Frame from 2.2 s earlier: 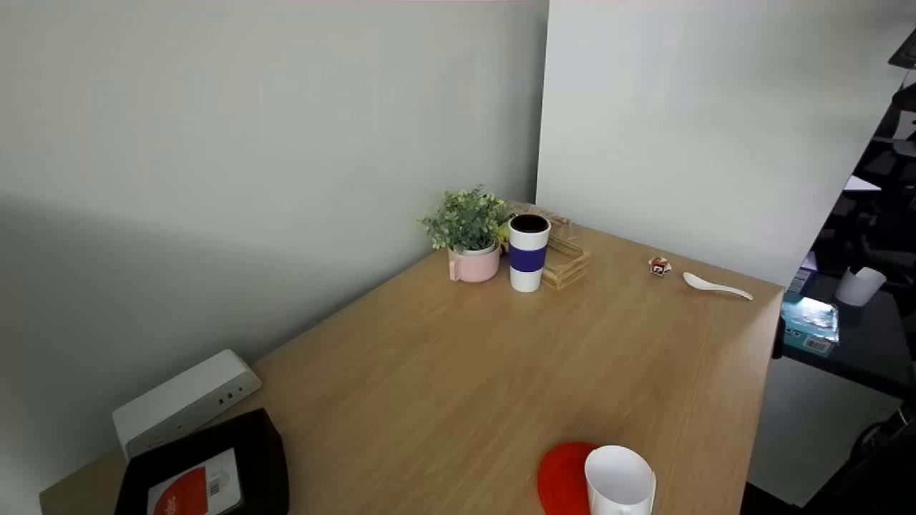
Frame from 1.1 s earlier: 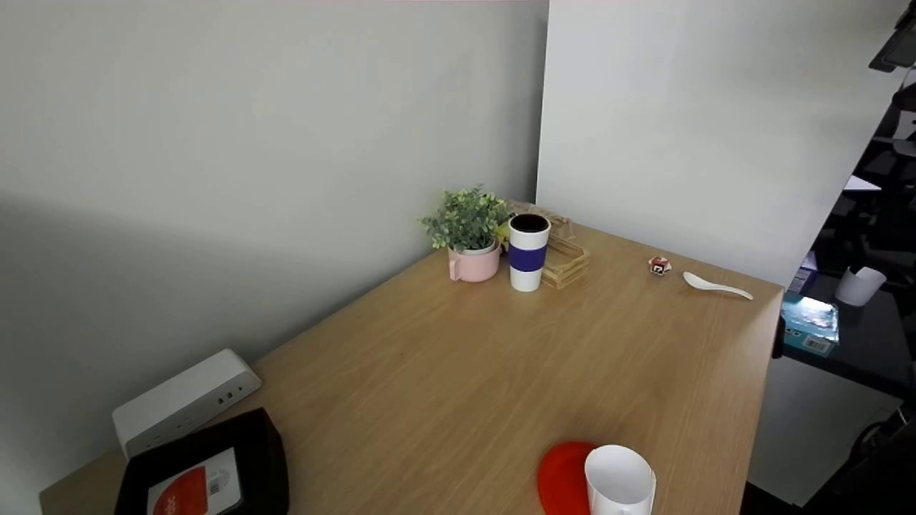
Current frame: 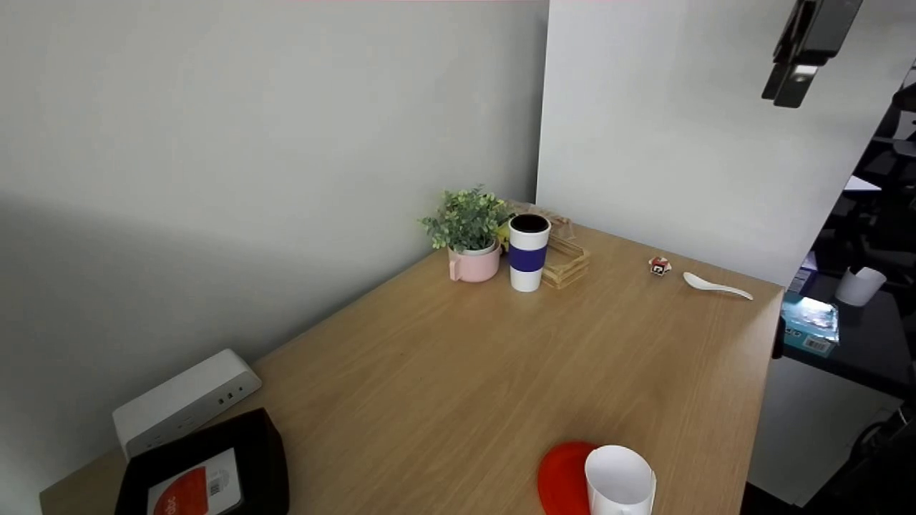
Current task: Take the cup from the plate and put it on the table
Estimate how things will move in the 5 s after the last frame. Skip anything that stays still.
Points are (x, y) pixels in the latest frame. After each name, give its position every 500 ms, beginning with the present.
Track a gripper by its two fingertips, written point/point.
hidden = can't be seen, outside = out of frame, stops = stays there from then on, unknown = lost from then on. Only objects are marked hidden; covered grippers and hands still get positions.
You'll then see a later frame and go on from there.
gripper: (771, 98)/(785, 105) (722, 112)/(734, 123) (675, 136)/(685, 146) (648, 171)/(657, 180) (645, 179)/(653, 189) (643, 182)/(648, 193) (627, 200)/(630, 213) (608, 237)/(609, 255) (589, 274)/(589, 295) (592, 292)/(594, 313) (587, 296)/(586, 318)

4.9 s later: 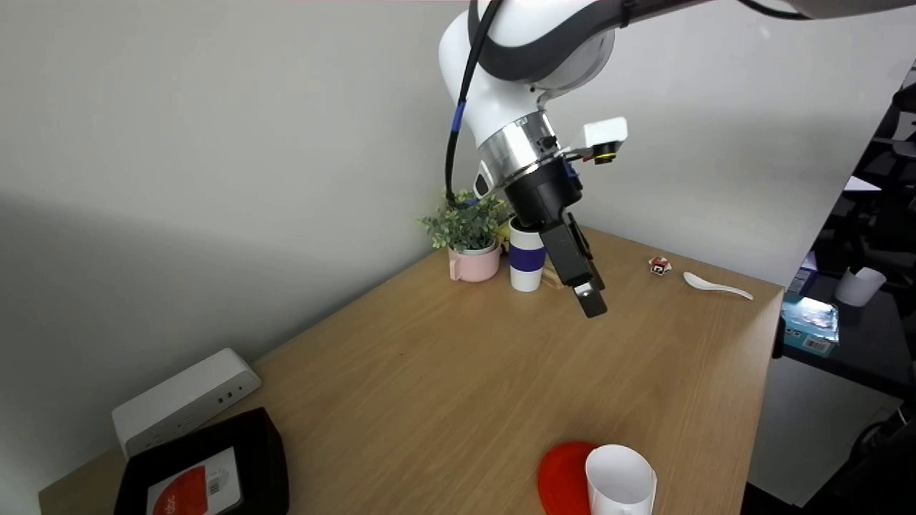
gripper: (596, 293)/(597, 314) (533, 312)/(524, 347) (509, 338)/(495, 381) (508, 337)/(493, 381) (502, 344)/(480, 389) (531, 351)/(504, 398) (573, 373)/(547, 423) (577, 374)/(552, 424) (597, 400)/(570, 454) (599, 409)/(565, 464) (610, 417)/(564, 469)

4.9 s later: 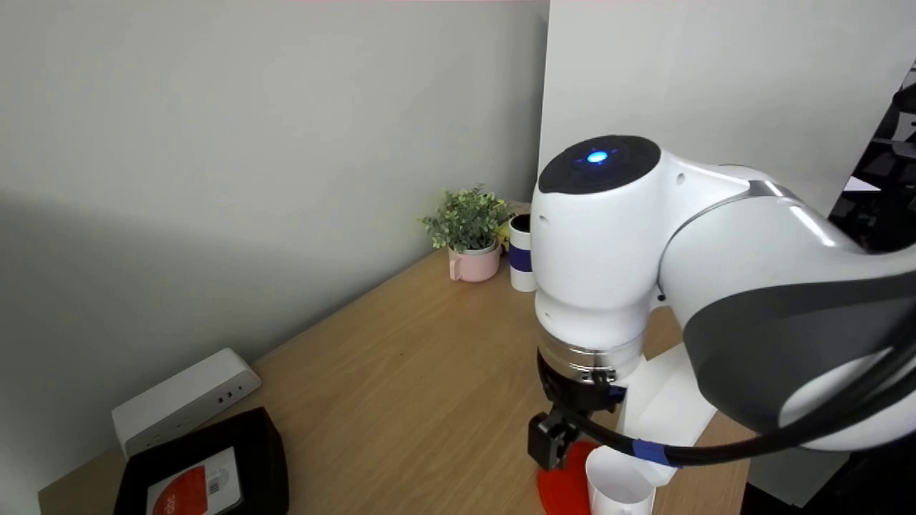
gripper: (600, 407)/(557, 460) (649, 451)/(597, 498) (685, 458)/(629, 499) (688, 449)/(631, 490) (680, 426)/(623, 458) (676, 435)/(624, 469) (667, 453)/(616, 489) (663, 463)/(622, 489) (648, 475)/(636, 483) (643, 480)/(642, 481) (648, 491)/(647, 492)

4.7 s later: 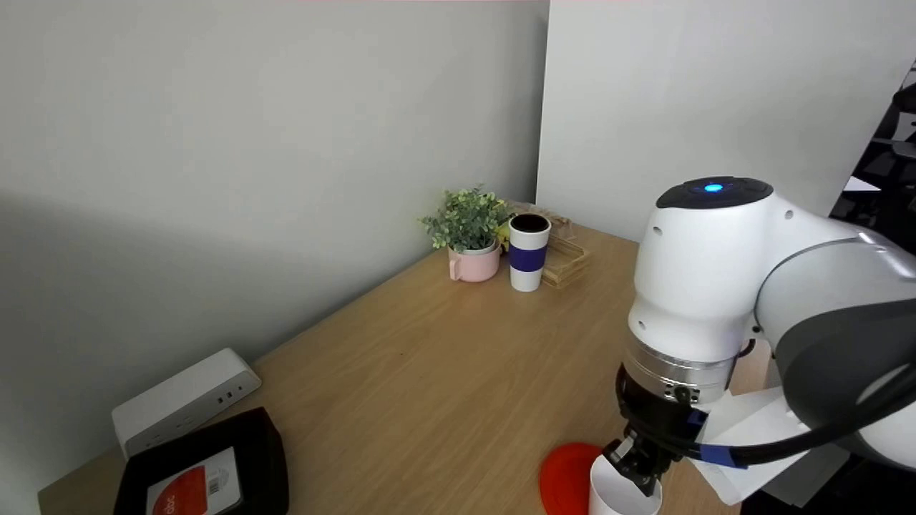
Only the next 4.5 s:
white mug: (624, 494) (631, 479) (638, 464) (644, 447) (638, 395) (634, 399) (635, 401) (641, 404) (640, 421) (640, 421)
gripper: (644, 486)/(643, 487) (653, 488)/(652, 488) (664, 471)/(663, 472) (671, 436)/(670, 437) (660, 382)/(659, 382) (656, 395)/(655, 396) (657, 392)/(656, 392) (672, 401)/(665, 401) (691, 413)/(650, 411) (724, 428)/(655, 418)

